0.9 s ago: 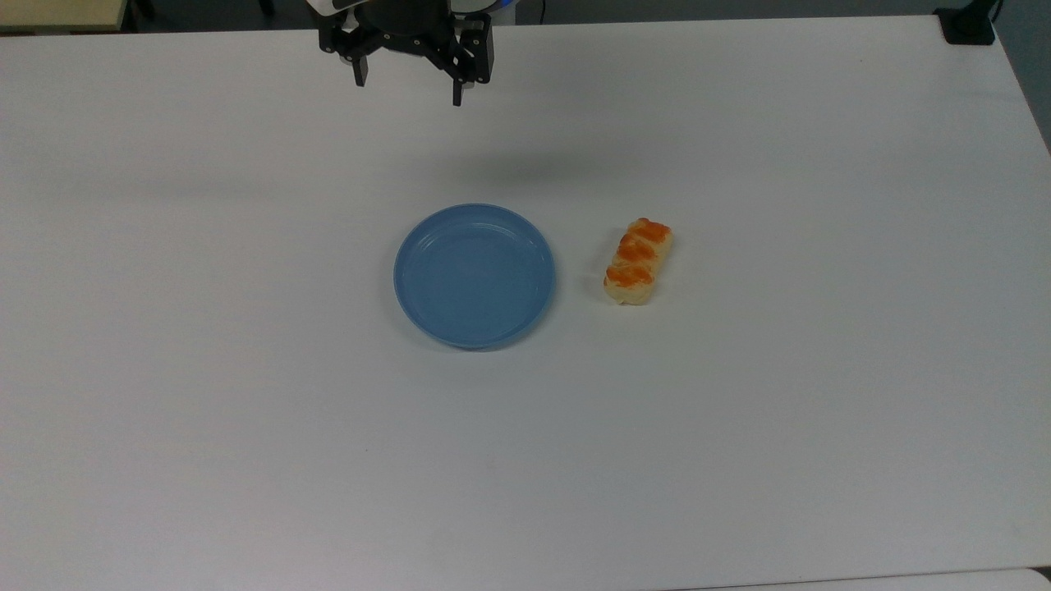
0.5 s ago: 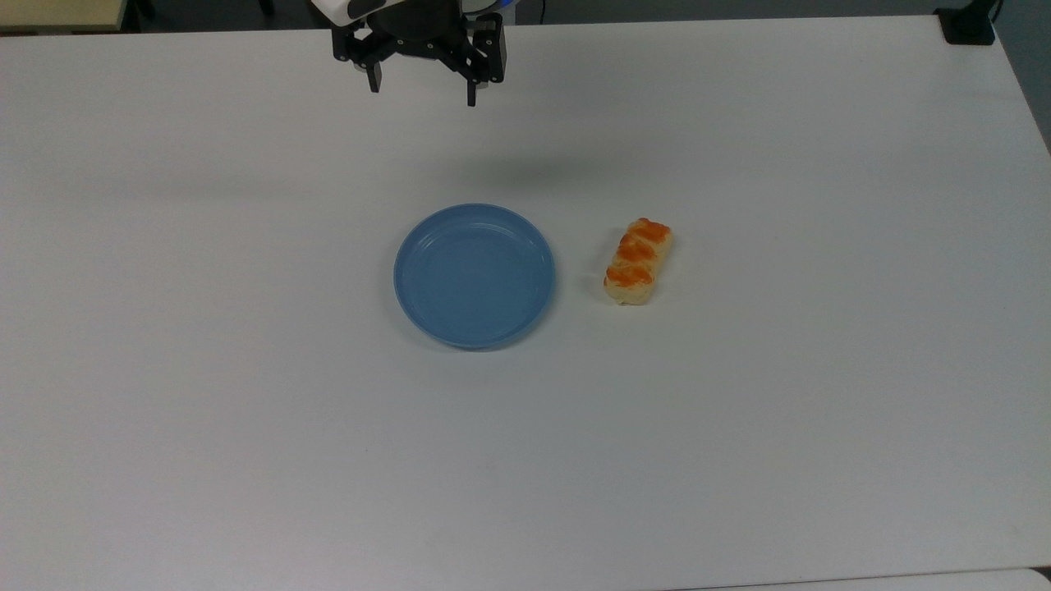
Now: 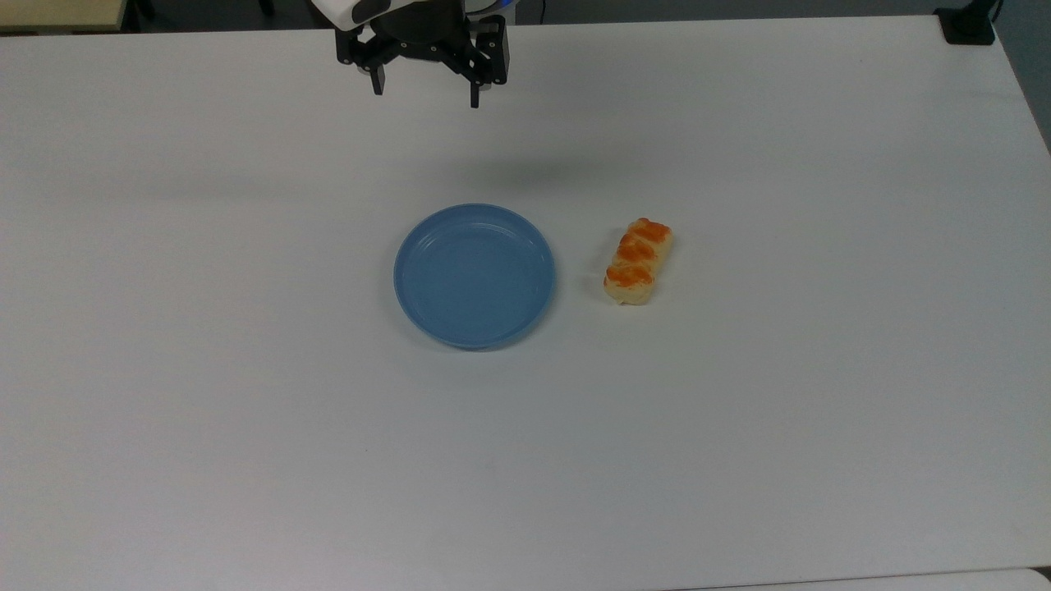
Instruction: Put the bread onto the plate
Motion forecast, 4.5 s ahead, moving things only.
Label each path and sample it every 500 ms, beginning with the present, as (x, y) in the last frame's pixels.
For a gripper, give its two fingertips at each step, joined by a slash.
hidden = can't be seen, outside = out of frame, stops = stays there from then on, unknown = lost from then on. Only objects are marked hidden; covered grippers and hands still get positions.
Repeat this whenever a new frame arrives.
toasted bread roll: (639, 261) (639, 261) (639, 261) (639, 261) (639, 261) (639, 262) (612, 261) (515, 249) (485, 263) (481, 269)
black robot gripper: (378, 94)/(475, 107) (380, 94)/(475, 107) (388, 95)/(483, 108) (457, 125)/(548, 139) (585, 202)/(667, 222) (613, 246)/(676, 265) (602, 247)/(629, 256) (506, 231)/(533, 238) (448, 244)/(513, 260) (421, 207)/(506, 225)

